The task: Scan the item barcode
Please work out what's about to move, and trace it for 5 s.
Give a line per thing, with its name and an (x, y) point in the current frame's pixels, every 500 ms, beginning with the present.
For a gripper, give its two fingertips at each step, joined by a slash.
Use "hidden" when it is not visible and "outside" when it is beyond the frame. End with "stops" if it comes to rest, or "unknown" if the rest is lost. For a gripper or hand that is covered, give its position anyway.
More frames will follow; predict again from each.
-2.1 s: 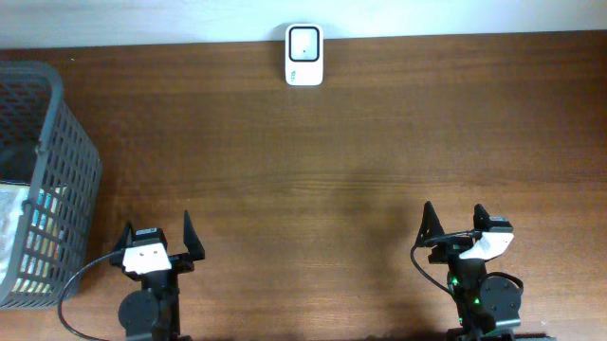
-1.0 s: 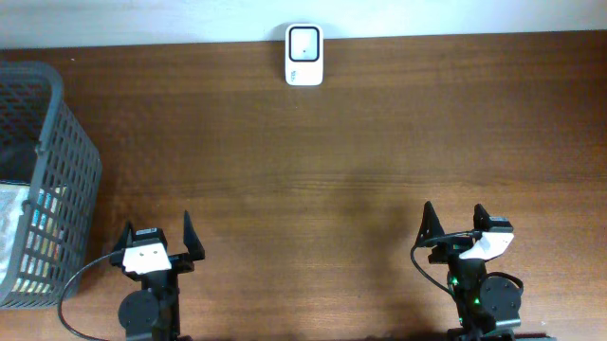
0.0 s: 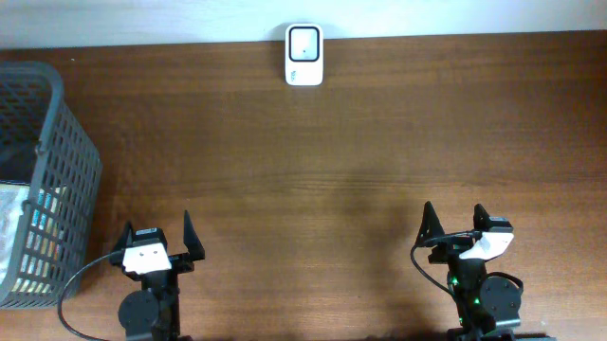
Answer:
robot's left gripper: (131, 223)/(184, 214) (131, 223)/(184, 214) (131, 223)/(184, 214) (131, 223)/(184, 214) (129, 221)/(182, 211) (126, 219)/(180, 209) (113, 188)/(173, 181) (77, 91)/(146, 88) (79, 78)/(144, 74) outside/(59, 40) outside/(37, 32)

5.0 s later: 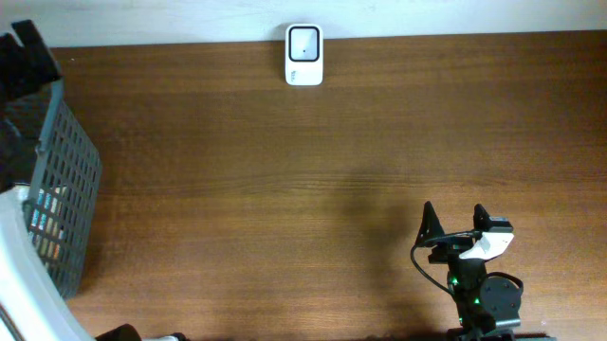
robot's left gripper: outside/(32, 32) outside/(13, 49) outside/(33, 48) outside/(39, 53) outside/(6, 133) outside/(18, 157) outside/(23, 166) outside/(29, 176) outside/(49, 194) (4, 219)/(54, 201) outside/(47, 207)

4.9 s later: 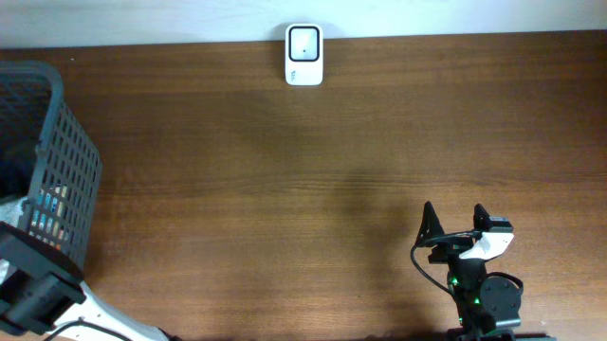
white snack bag: (19, 232) (19, 235) (19, 232) (17, 205) (28, 197) (30, 197) (48, 169) (94, 94) (209, 125) (275, 170) (278, 179)
robot's left gripper: outside/(40, 195) outside/(33, 213) (14, 244)/(19, 241) (6, 195)/(13, 191) (10, 208)/(32, 197) (1, 212)/(34, 196) (29, 204)/(29, 204) outside (242, 130)/(242, 130) (264, 170)/(289, 180) (235, 99)/(274, 113)

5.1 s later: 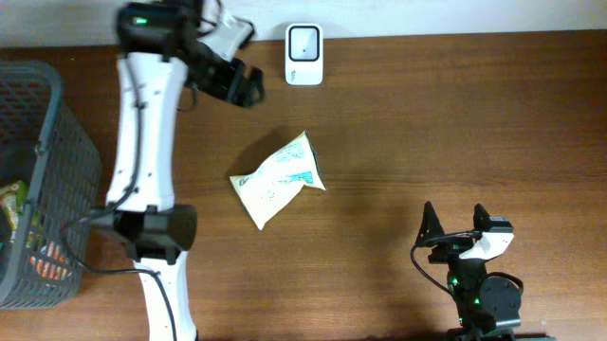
robot's left gripper: (221, 82)/(263, 96) (72, 44)/(130, 38) outside/(31, 55) outside outside/(1, 143) outside/(31, 171) outside/(32, 174) outside/(32, 174) outside/(37, 179) (0, 226)/(36, 203) (20, 238)/(44, 222)

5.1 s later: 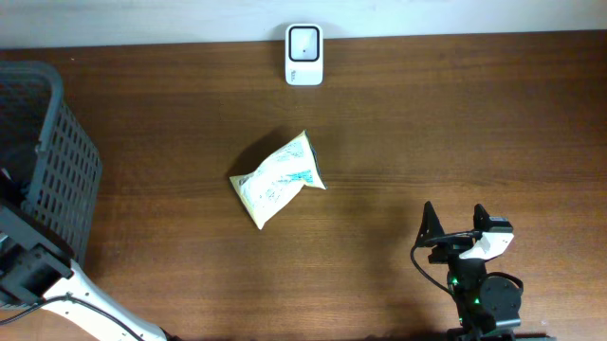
green snack packet: hidden hidden hidden (35, 118) (68, 73) (61, 63) (121, 63) (258, 123) (290, 159) (307, 173) (326, 189)
gray plastic basket: (36, 185) (36, 185) (37, 185) (42, 184) (51, 182) stops
robot's left gripper: (20, 237)/(45, 222) (27, 229)/(32, 226) (34, 222)/(39, 219) (42, 129)/(47, 127) (68, 95)/(73, 93) (43, 81)/(48, 80) (133, 66)/(138, 66) (271, 157)/(274, 158) (282, 169)/(285, 170) (287, 173)/(290, 175) (313, 199)/(319, 203)

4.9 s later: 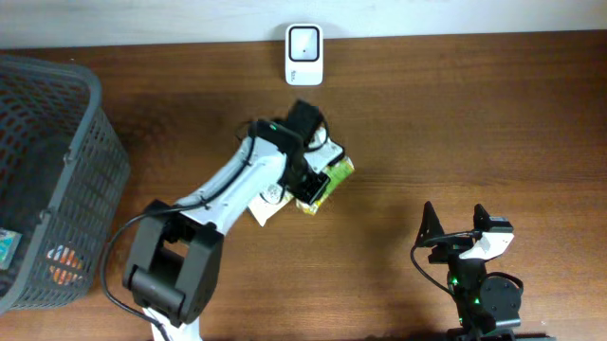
green snack packet: (325, 186) (328, 202) stops
robot's left gripper: (316, 193)/(319, 195) (296, 170)/(330, 191) (149, 52)/(202, 59) outside outside/(48, 162) (32, 223)/(75, 189) outside/(43, 210) outside/(36, 240) outside/(29, 245) (9, 248)/(9, 248) outside

